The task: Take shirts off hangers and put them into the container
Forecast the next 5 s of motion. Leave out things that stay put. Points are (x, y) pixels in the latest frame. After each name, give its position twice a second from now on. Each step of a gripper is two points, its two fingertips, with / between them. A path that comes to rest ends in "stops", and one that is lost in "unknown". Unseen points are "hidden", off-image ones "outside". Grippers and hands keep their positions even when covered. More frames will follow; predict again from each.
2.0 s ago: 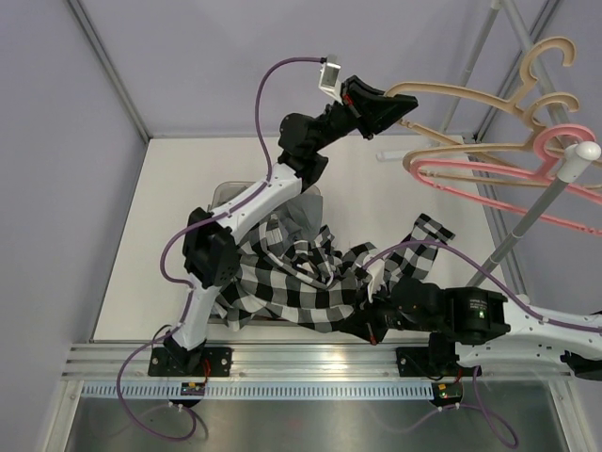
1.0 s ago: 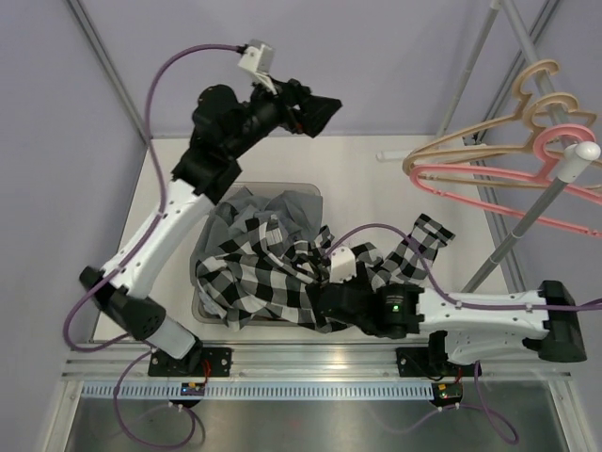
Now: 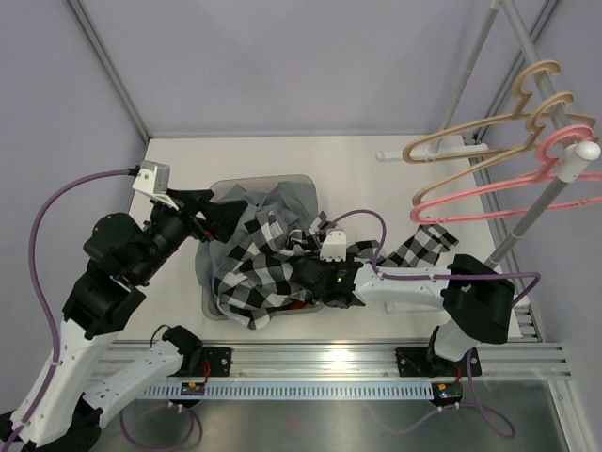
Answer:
black and white checkered shirt: (309, 266) (308, 266) (307, 266) (307, 265) (310, 265) (310, 265) (308, 264) (297, 253) (278, 235) (266, 235) (271, 261)
tan plastic hanger: (506, 159) (509, 160) (514, 161) (514, 161) (515, 161) stops
pink plastic hanger: (530, 187) (520, 190) (515, 194) (515, 194) (516, 192) (520, 190) (523, 189) (526, 189) stops
robot's left gripper: (215, 192)/(246, 200) (230, 200)/(260, 208) (235, 206)/(264, 214) (234, 207)/(263, 215) (240, 212)/(268, 221) (243, 215)/(271, 223) (245, 217)/(272, 226) (226, 227)/(256, 227) (203, 234)/(234, 230) (193, 243)/(221, 239) (188, 245)/(215, 241)
robot's right gripper: (317, 276)/(341, 275) (327, 275)/(333, 274) (323, 270)/(330, 268) (321, 273)/(333, 271) (322, 279)/(344, 274) (322, 272)/(336, 269) (329, 269)/(329, 269) (290, 219)/(290, 219) (244, 147)/(244, 147) (195, 165)/(195, 165) (246, 242)/(246, 242)

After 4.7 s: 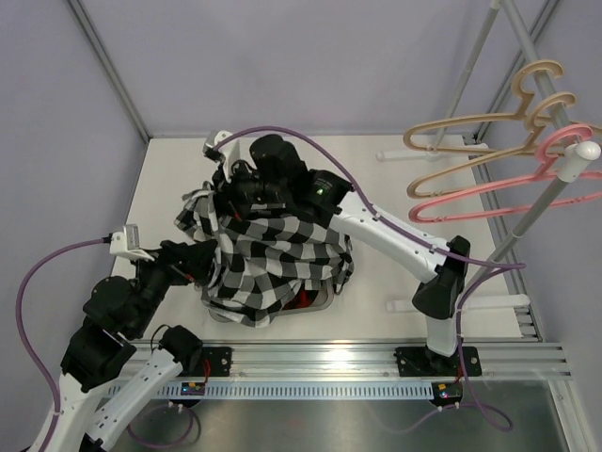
black and white checkered shirt: (266, 251) (276, 269) (280, 263) (282, 261) (282, 260) (282, 260) (280, 258) (270, 249) stops
robot's left gripper: (187, 243)/(214, 240) (197, 244)/(224, 240) (216, 242)/(243, 239) (248, 241)/(253, 240) (273, 239)/(273, 239) (268, 241)/(268, 241) (267, 245)/(267, 245) (260, 245)/(260, 245) (237, 245)/(244, 242) (219, 246)/(244, 239) (203, 255)/(225, 251)
robot's right gripper: (208, 205)/(208, 205) (251, 261)/(251, 261) (244, 264)/(262, 254) (263, 189)/(298, 172) (312, 248)/(344, 236) (314, 250)/(340, 242) (323, 238)/(323, 238) (266, 193)/(266, 193) (263, 230)/(263, 230) (260, 250)/(288, 239) (293, 296)/(324, 277)

